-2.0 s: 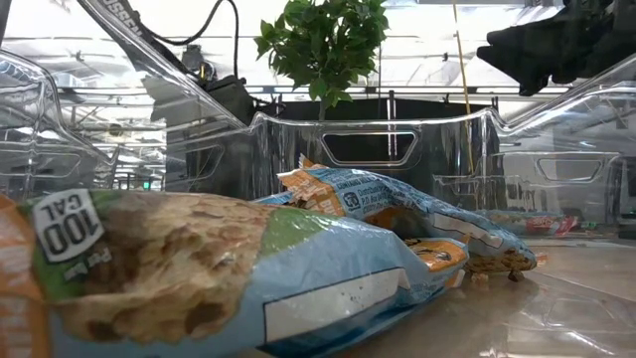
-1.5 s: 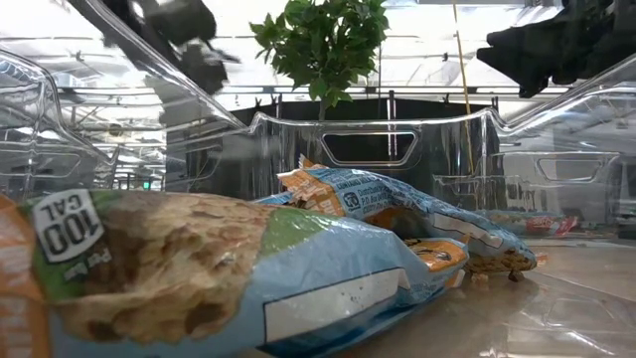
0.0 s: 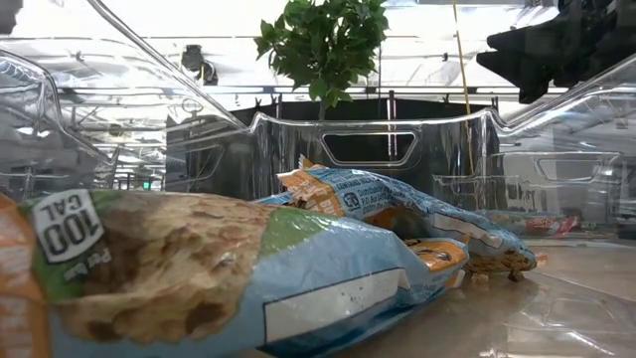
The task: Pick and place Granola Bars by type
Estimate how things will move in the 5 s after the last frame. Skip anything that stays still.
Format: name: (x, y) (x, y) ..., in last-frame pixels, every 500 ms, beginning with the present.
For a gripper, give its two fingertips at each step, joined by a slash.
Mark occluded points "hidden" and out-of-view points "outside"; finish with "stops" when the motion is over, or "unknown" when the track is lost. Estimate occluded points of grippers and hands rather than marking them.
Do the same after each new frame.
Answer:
left gripper: outside outside outside (30, 60)/(121, 54) (99, 108)/(175, 108) (171, 121)/(225, 100) (229, 115)/(258, 93) (238, 134)/(264, 123) (241, 143)/(266, 136) (228, 117)/(256, 101) (213, 99)/(245, 71)

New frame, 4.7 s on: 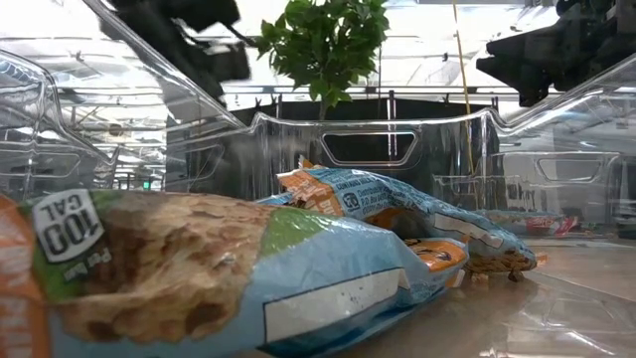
clear plastic bin: (35, 164) (35, 164) (35, 164) (34, 164) (33, 164) (38, 164) (46, 164) stops
left gripper: (219, 99)/(248, 77) (204, 93)/(235, 65) (171, 62)/(186, 45) outside outside outside (40, 85)/(95, 70) (74, 112)/(130, 103) (76, 125)/(133, 109) (83, 128)/(137, 113) (93, 134)/(141, 123)
right gripper: (476, 64)/(486, 47) (476, 66)/(487, 50) (476, 70)/(487, 52) (476, 71)/(487, 53) (476, 72)/(487, 53) (477, 66)/(489, 47) (480, 56)/(492, 36) (484, 57)/(500, 37) (495, 57)/(515, 37) (507, 57)/(528, 38) (512, 57)/(538, 38)

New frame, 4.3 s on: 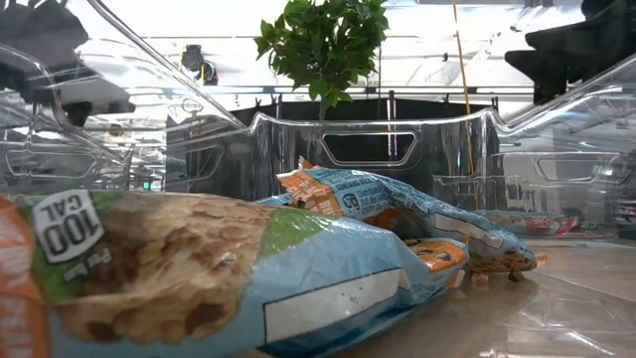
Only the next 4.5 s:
left gripper: (78, 125)/(135, 108) (89, 131)/(140, 119) (99, 137)/(144, 129) (103, 137)/(148, 124) (106, 137)/(150, 122) (111, 136)/(155, 117) (115, 135)/(161, 111) (115, 135)/(162, 109) stops
right gripper: (505, 57)/(525, 38) (510, 57)/(534, 38) (516, 58)/(544, 39) (526, 55)/(560, 33) (540, 52)/(582, 28) stops

